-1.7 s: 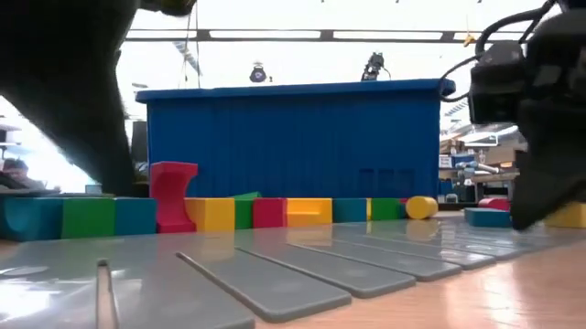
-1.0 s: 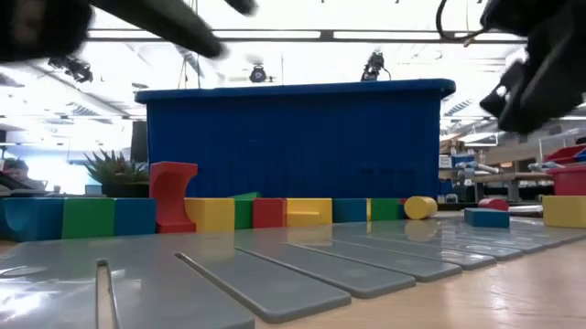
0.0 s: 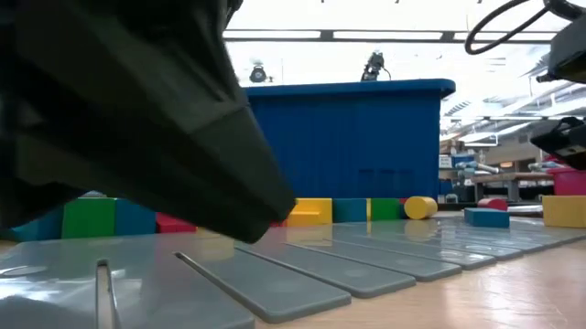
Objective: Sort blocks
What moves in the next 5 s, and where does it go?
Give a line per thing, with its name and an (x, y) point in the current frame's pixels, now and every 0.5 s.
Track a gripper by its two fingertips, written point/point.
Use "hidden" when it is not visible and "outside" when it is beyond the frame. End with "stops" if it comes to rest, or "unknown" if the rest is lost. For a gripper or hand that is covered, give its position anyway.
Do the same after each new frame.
gray slotted divider: (266, 251) (258, 252) (260, 250) (265, 248) (270, 246) (270, 246) (270, 246) (276, 246) (285, 246) (291, 247) (298, 139)
blue arch block: (27, 219) (26, 219) (36, 218) (49, 216) (62, 214) stops
green cube: (89, 218) (89, 218) (97, 217) (108, 215) (119, 214) stops
blue cube: (135, 217) (134, 217) (140, 216) (148, 214) (156, 213) stops
red arch block: (172, 197) (172, 197) (177, 198) (184, 198) (190, 198) stops
yellow cube: (210, 215) (209, 215) (212, 214) (217, 214) stops
yellow cylinder: (422, 207) (416, 208) (421, 209) (429, 210) (437, 210) stops
flat blue block: (487, 218) (487, 220) (489, 221) (492, 223) (495, 224) (495, 224) (495, 224) (499, 224) (506, 224) (512, 225) hidden

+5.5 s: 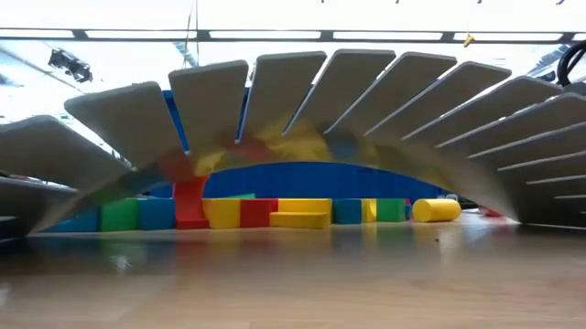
gray slotted divider: (298, 134) (292, 161) (286, 198) (279, 251) (279, 251) (280, 251) (282, 231) (284, 140) (282, 112) (269, 158) (266, 164)
left gripper: outside outside outside outside outside outside outside outside outside (71, 28)/(56, 111) (68, 37)/(59, 100)

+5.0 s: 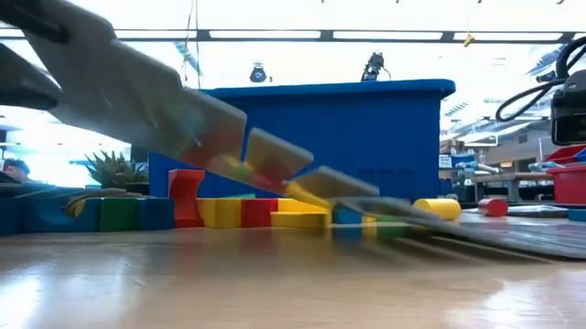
gray slotted divider: (266, 164) (364, 106) hidden hidden hidden hidden hidden hidden hidden hidden hidden

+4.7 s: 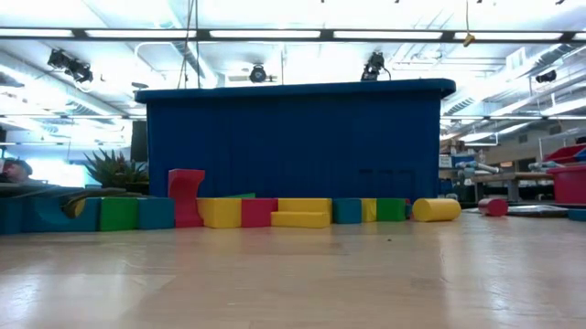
gray slotted divider: hidden hidden hidden hidden hidden hidden (255, 4) (287, 23) (329, 99) (325, 113) (327, 113)

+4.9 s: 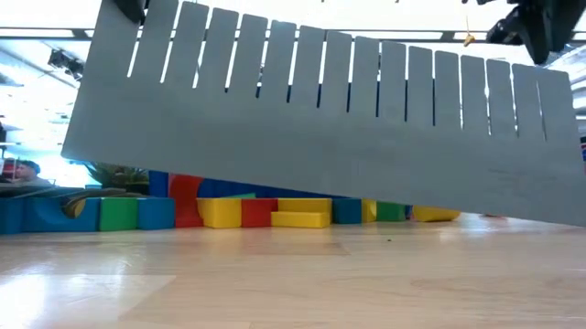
gray slotted divider: (327, 113) (329, 113) (331, 76) (318, 33) (295, 2) (290, 27) (297, 49) (304, 58) stops
red arch block: (186, 198) (186, 198) (189, 204) (193, 210) stops
left gripper: (138, 23)/(144, 23) (141, 23)/(146, 23) outside outside outside outside outside (204, 23)/(201, 25) (202, 31)/(198, 32) (202, 45)/(199, 46) (201, 49)/(197, 50)
right gripper: (558, 51)/(539, 63) (560, 93)/(548, 95) (545, 52)/(538, 52) outside outside outside (410, 23)/(413, 25) (413, 31)/(417, 32) (412, 20)/(415, 21) (409, 14)/(413, 16) (404, 10)/(408, 12)

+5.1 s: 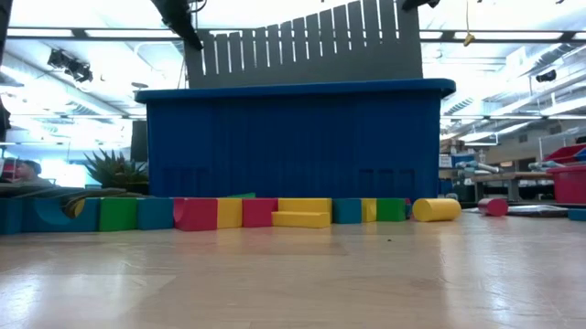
gray slotted divider: (303, 59) (302, 59) (301, 60) (298, 64) (300, 67) (301, 70) (301, 78) (302, 94) hidden hidden hidden
yellow curved block: (368, 210) (368, 210) (368, 210) (369, 210) (369, 210) (369, 210) (370, 210) (371, 211) (379, 211) (385, 211) (385, 211)
green cube: (391, 210) (391, 210) (391, 210) (393, 210) (393, 210) (393, 210) (395, 210) (399, 210) (409, 210) (418, 210) (418, 210)
yellow cylinder: (437, 210) (437, 210) (437, 210) (437, 210) (437, 210) (437, 210) (437, 210) (439, 210) (446, 210) (453, 210) (453, 210)
left gripper: (201, 49)/(197, 50) (199, 49)/(195, 50) (198, 50)/(195, 50) (197, 50)/(193, 51) (199, 49)/(195, 50) (200, 48)/(197, 49) (201, 55)/(197, 56) (200, 72)/(196, 73) (197, 92)/(193, 92) (197, 103)/(192, 103) (206, 84)/(201, 84)
right gripper: (403, 9)/(407, 11) (402, 9)/(405, 11) (400, 8)/(404, 10) (397, 17)/(401, 19) (404, 30)/(408, 31) (407, 39)/(410, 40) (408, 49)/(412, 50) (408, 65)/(412, 66) (414, 86)/(419, 86) (417, 96)/(424, 96) (407, 67)/(414, 68)

